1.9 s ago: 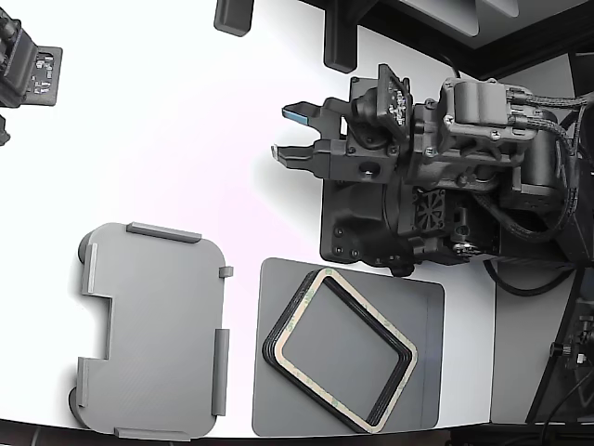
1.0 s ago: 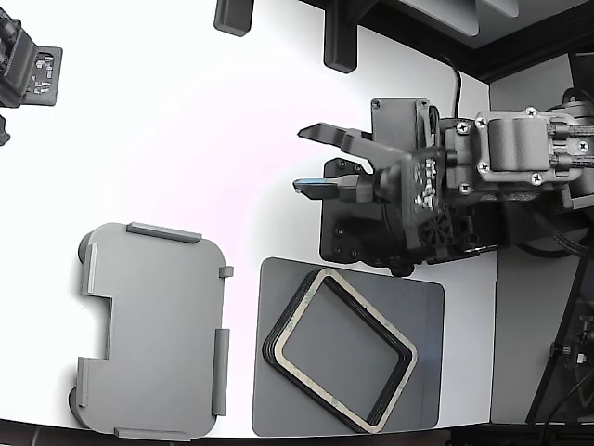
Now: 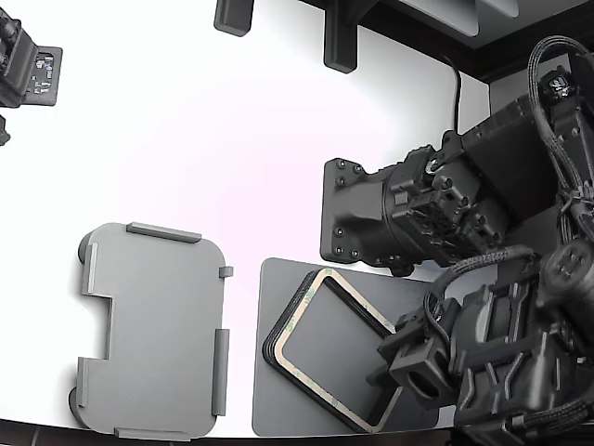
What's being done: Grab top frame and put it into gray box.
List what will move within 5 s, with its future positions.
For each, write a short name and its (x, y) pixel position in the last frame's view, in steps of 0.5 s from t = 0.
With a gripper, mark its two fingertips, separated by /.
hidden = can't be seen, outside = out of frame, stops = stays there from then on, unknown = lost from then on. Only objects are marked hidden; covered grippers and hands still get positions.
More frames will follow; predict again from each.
black rectangular frame with tan adhesive backing: (347, 350) (347, 350) (347, 350) (347, 350) (347, 350) (347, 350) (347, 350) (347, 350) (348, 350) (359, 352) (351, 365)
black robot gripper: (384, 358)/(368, 379) (378, 384)/(363, 407) (372, 391)/(360, 421) (366, 403)/(357, 430) (360, 404)/(353, 426) (358, 405)/(350, 423) (355, 406)/(348, 421) (353, 408)/(347, 420) (350, 411)/(346, 419) (361, 416)/(357, 423) (339, 406)/(335, 406)

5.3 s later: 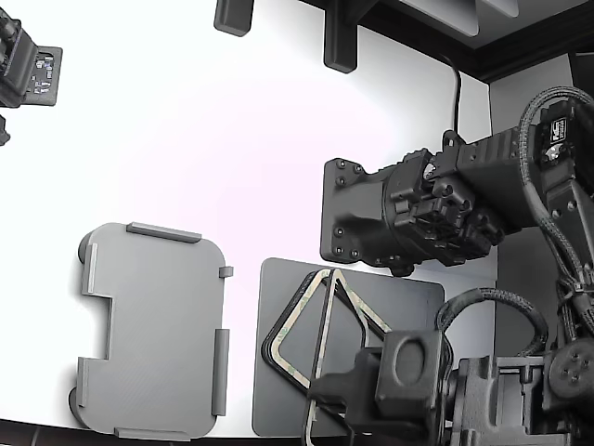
black rectangular frame with tan adhesive backing: (338, 375) (238, 371) (176, 344) (162, 337) (158, 335) (158, 333) stops
black robot gripper: (314, 396)/(309, 389) (262, 313)/(258, 319) (228, 297)/(225, 304) (219, 297)/(216, 303) (214, 297)/(212, 303) (214, 295)/(211, 300) (213, 293)/(210, 298) (213, 293)/(210, 298) (213, 293)/(210, 298) (210, 289)/(207, 300) (207, 265)/(194, 281)

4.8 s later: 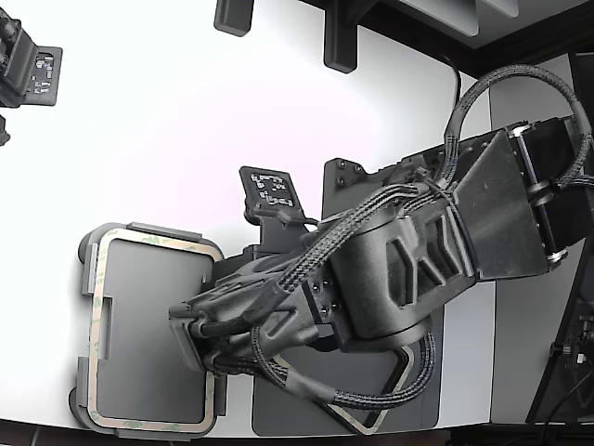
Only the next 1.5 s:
black robot gripper: (207, 282)/(203, 302) (208, 238)/(180, 249) (266, 82)/(249, 120) (282, 110)/(270, 151)

